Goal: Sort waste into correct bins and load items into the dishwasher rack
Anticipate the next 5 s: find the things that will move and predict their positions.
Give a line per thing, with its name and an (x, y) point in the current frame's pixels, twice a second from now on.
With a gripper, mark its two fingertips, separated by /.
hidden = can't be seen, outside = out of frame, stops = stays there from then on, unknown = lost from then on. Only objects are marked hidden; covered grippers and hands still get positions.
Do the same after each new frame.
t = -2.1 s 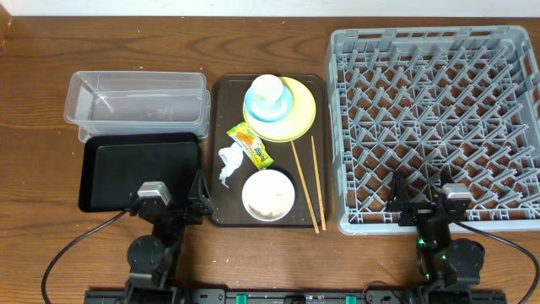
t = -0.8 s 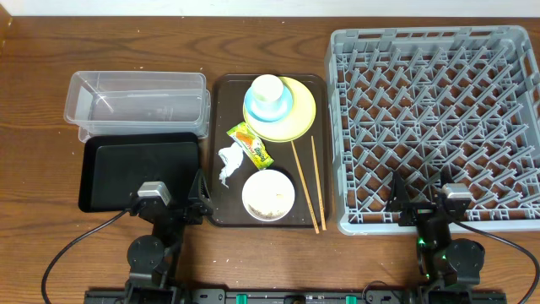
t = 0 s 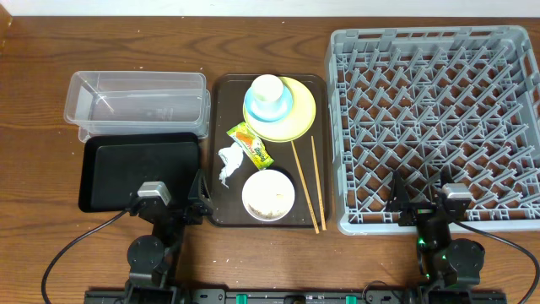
crumpled white napkin: (230, 161) (230, 161) (230, 161) (230, 161) (230, 161) (230, 161) hidden hidden hidden (159, 104) (159, 104)
robot's left gripper: (160, 176)/(198, 171) (162, 193)/(200, 186) (156, 180)/(200, 169) (203, 165)/(206, 164) (214, 159)/(235, 158) (223, 161)/(241, 161) (228, 161)/(229, 161) (172, 96)/(175, 95) (142, 99)/(168, 87) (189, 126)/(215, 117) (227, 158)/(254, 155)

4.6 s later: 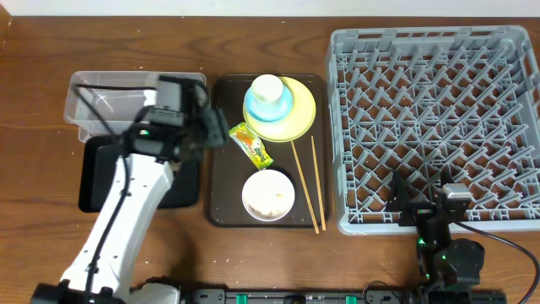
yellow-green snack wrapper: (251, 145) (251, 145) (251, 145) (251, 145) (251, 145) (251, 146) (250, 152) (205, 125) (179, 107) stops
robot's left gripper: (198, 134)/(224, 126) (229, 159)/(256, 156) (234, 156)/(260, 153) (234, 158)/(259, 156) (230, 154)/(255, 150) (234, 150)/(256, 146) (243, 149)/(244, 149) (194, 105)/(195, 105) (160, 98)/(165, 94) (141, 101)/(159, 88) (180, 130)/(200, 119)

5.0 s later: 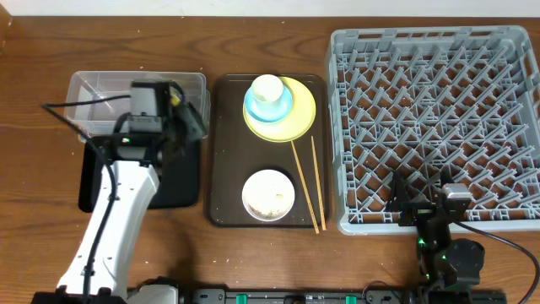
white bowl: (268, 195) (268, 195) (268, 195) (268, 195) (268, 195) (268, 195) (261, 191) (256, 186) (252, 182) stops
rice food scraps: (269, 199) (269, 199) (269, 199) (269, 199) (269, 199) (269, 199) (262, 195) (257, 191) (253, 186) stops
robot's left gripper: (180, 130)/(200, 119) (217, 156)/(239, 150) (243, 179)/(265, 179) (239, 190)/(262, 190) (240, 191)/(260, 191) (241, 196)/(252, 196) (235, 188)/(242, 188) (228, 177)/(234, 176) (224, 170)/(230, 170) (216, 170)/(229, 170) (229, 171)/(245, 169)

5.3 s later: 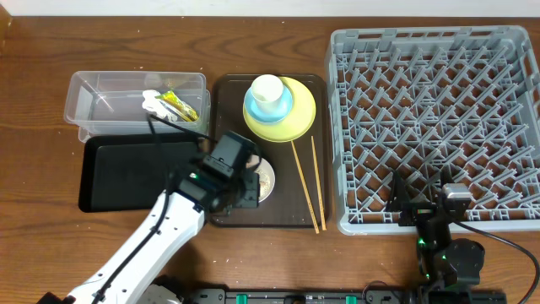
white bowl: (250, 179) (250, 179) (250, 179) (250, 179) (249, 179) (248, 179) (248, 179) (240, 177) (199, 168) (170, 172) (174, 177)
rice food scraps: (251, 183) hidden (251, 183) (251, 183) hidden hidden hidden hidden hidden hidden (175, 181)
robot's left gripper: (238, 191)/(254, 191) (263, 206)/(276, 209) (271, 199)/(286, 203) (268, 183)/(283, 186) (267, 182)/(281, 185) (267, 184)/(278, 186) (271, 185)/(272, 185) (265, 184)/(266, 184) (222, 163)/(224, 163) (191, 161)/(192, 161) (194, 176)/(195, 176)

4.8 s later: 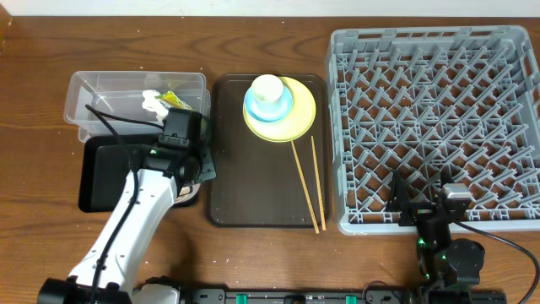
white bowl: (175, 177) (172, 177) (169, 176) (171, 183) (170, 182) (164, 174) (157, 166) (149, 157) (143, 149) stops
rice food scraps: (176, 181) (173, 180) (170, 180) (171, 187) (170, 187) (163, 179) (154, 173) (145, 168) (140, 177) stops
robot's left gripper: (195, 170)/(196, 169) (195, 178)/(196, 178) (191, 165)/(192, 165) (189, 170)/(190, 170) (190, 176)/(191, 176) (164, 155)/(164, 154) (148, 148)/(148, 147) (143, 142)/(144, 142) (129, 138)/(129, 137) (127, 133)/(127, 133) (131, 137)/(131, 136)

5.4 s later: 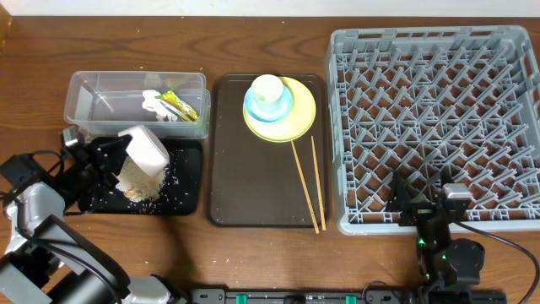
white bowl: (145, 150) (148, 152) (153, 154) (194, 165) (223, 169) (231, 165) stops
robot's left gripper: (131, 138)/(131, 137) (133, 140)/(132, 139) (140, 140)/(139, 139) (216, 153)/(217, 152) (251, 170)/(252, 170) (244, 164)/(259, 163) (216, 132)/(243, 127) (129, 131)/(162, 111) stops

